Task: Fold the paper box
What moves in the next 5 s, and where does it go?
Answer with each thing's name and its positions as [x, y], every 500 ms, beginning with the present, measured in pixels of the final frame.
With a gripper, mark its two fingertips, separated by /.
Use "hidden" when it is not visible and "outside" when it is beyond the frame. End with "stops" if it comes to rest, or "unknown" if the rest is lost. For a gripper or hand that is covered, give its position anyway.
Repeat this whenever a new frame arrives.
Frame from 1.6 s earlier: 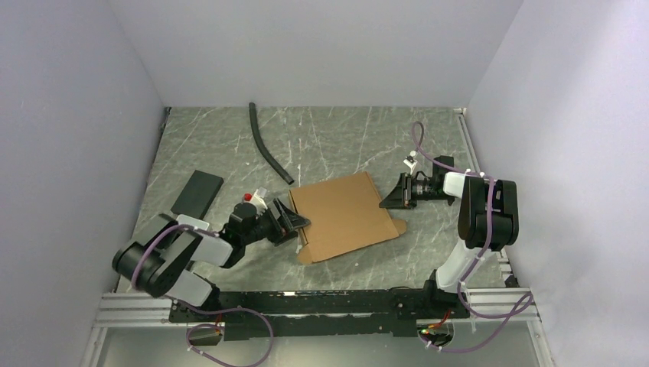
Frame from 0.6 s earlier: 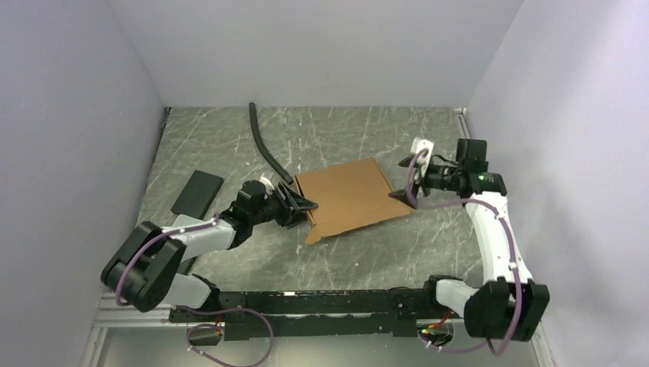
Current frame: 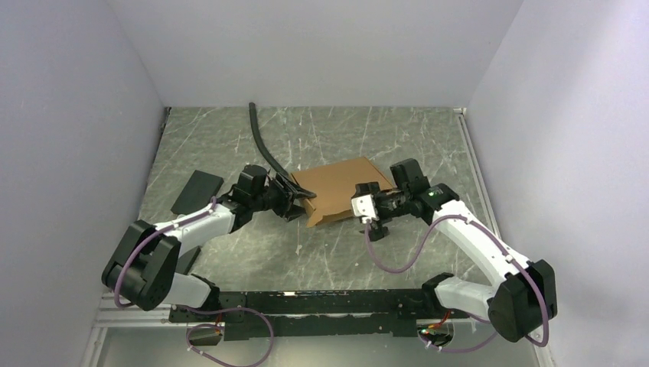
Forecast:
brown cardboard box: [343, 190] [346, 187] [349, 184] [352, 182] [354, 174] [357, 166] [351, 178] [351, 187] stops
robot's left gripper: [309, 209]/[315, 196] [313, 209]/[317, 193] [315, 205]/[318, 189] [317, 204]/[320, 182] [295, 192]/[299, 172] [274, 191]/[285, 180] [280, 200]/[291, 190] [284, 207]/[297, 196] [281, 203]/[298, 196] [284, 195]/[302, 191] [292, 202]/[310, 198]
robot's right gripper: [360, 230]/[352, 199] [350, 212]/[347, 181] [347, 212]/[344, 183] [345, 202]/[344, 182] [349, 188]/[353, 168] [359, 156]/[369, 147] [364, 157]/[368, 164] [365, 169]/[374, 181] [390, 182]/[406, 189] [382, 227]/[384, 202] [375, 245]/[373, 234]

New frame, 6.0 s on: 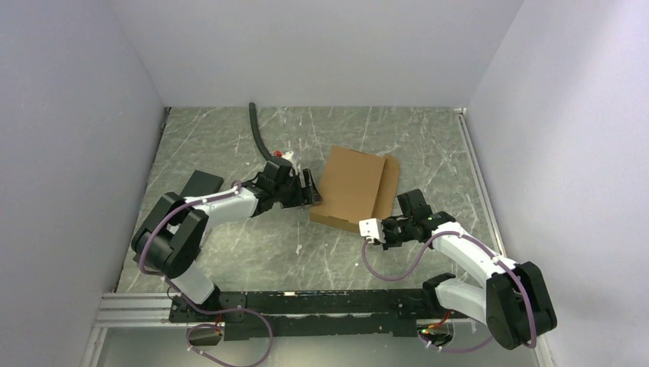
robot's left gripper: [303, 202]/[321, 199] [305, 202]/[322, 199] [310, 200]/[327, 197] [312, 200]/[328, 197] [313, 200]/[329, 197] [314, 201]/[329, 198] [314, 201]/[330, 198] [315, 201]/[330, 198] [303, 195]/[321, 193] [289, 202]/[307, 200] [299, 208]/[309, 205]
robot's right gripper: [372, 239]/[372, 239] [376, 236]/[376, 236] [378, 231]/[378, 231] [381, 230]/[381, 230] [385, 231]/[385, 231] [385, 227]/[385, 227] [382, 227]/[382, 227] [377, 228]/[379, 223] [389, 211]/[396, 202] [402, 161]/[412, 159] [392, 141]/[396, 140]

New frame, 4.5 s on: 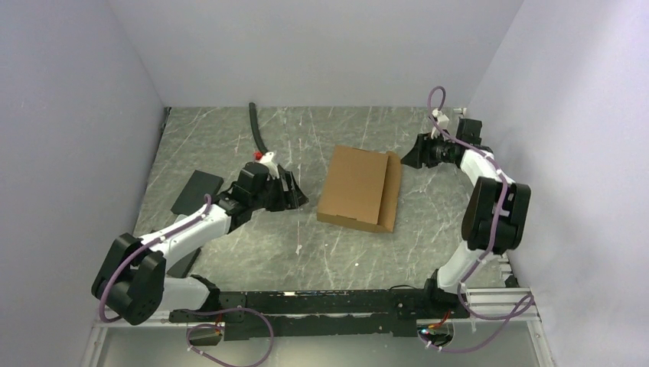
brown cardboard box: [360, 189] [360, 189] [360, 189] [354, 197] [349, 201] stops
robot's left gripper: [289, 201]/[307, 199] [300, 208]/[309, 206] [314, 235]/[318, 233] [313, 233]/[319, 231] [292, 213]/[298, 210] [280, 189]/[293, 187] [297, 166]/[313, 166] [310, 163]/[325, 167] [315, 173]/[329, 176] stops
robot's right gripper: [402, 160]/[411, 158] [391, 141]/[395, 140] [370, 152]/[374, 150] [369, 163]/[372, 162] [371, 177]/[378, 174] [395, 184]/[407, 179] [403, 194]/[412, 194] [400, 200]/[407, 201] [398, 199]/[403, 199] [400, 198]/[401, 198] [397, 198]/[397, 198]

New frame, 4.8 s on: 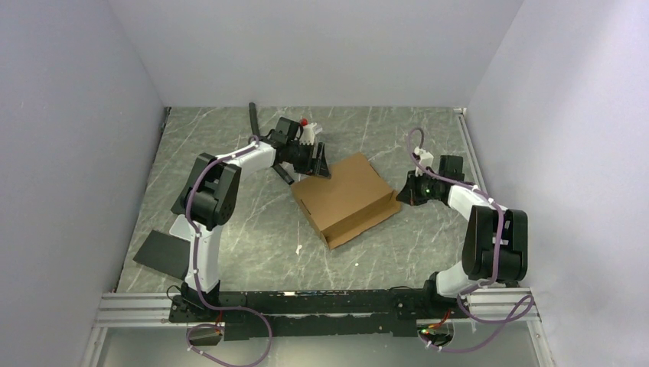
robot's right gripper: [397, 198]/[397, 198] [396, 199]/[396, 199] [396, 201]/[396, 201] [395, 205]/[396, 205] [396, 204]/[396, 204] [395, 202]/[395, 202] [394, 199]/[394, 199] [392, 196]/[393, 195] [396, 195]/[401, 189] [396, 225]/[396, 225] [388, 200]/[388, 200]

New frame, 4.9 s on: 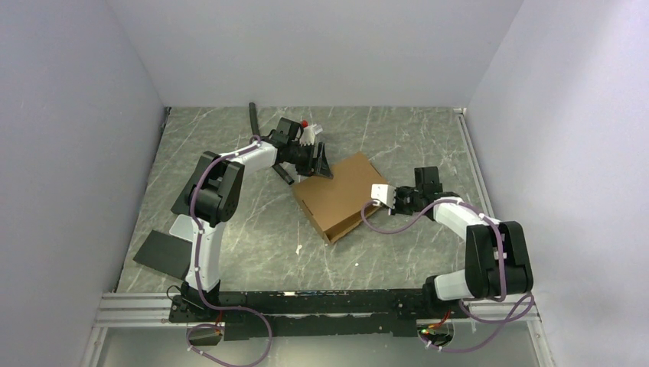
robot's right gripper: [389, 203]/[389, 203] [389, 210]/[389, 210] [369, 248]/[369, 247] [341, 242]/[341, 242] [337, 232]/[337, 232] [387, 203]/[387, 203] [402, 200]/[402, 200] [393, 182]/[393, 182] [410, 194]/[410, 194] [394, 201]/[394, 200] [386, 198]/[386, 198]

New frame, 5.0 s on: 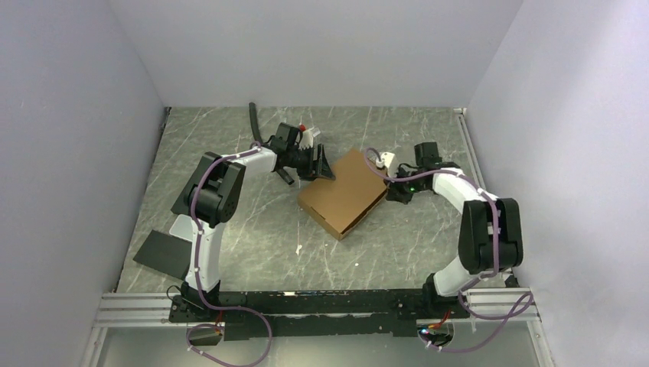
brown cardboard box: [344, 193] [347, 194] [347, 194] [345, 192] [344, 188] [344, 188] [344, 188] [344, 186] [345, 182] [349, 174] [354, 163]
robot's left gripper: [323, 182]/[335, 180] [320, 181]/[334, 180] [291, 168]/[314, 168] [282, 197]/[300, 194] [291, 204]/[306, 198] [286, 190]/[306, 185] [297, 164]/[316, 163] [312, 164]/[330, 164] [322, 170]/[335, 169] [325, 166]/[338, 164] [329, 165]/[341, 162]
robot's right gripper: [387, 198]/[387, 198] [388, 202]/[393, 188] [380, 217]/[380, 194] [367, 213]/[363, 199] [365, 208]/[363, 196] [375, 192]/[382, 177] [378, 187]/[391, 192] [369, 183]/[380, 191] [372, 176]/[376, 179] [375, 155]/[378, 156] [368, 138]/[372, 137]

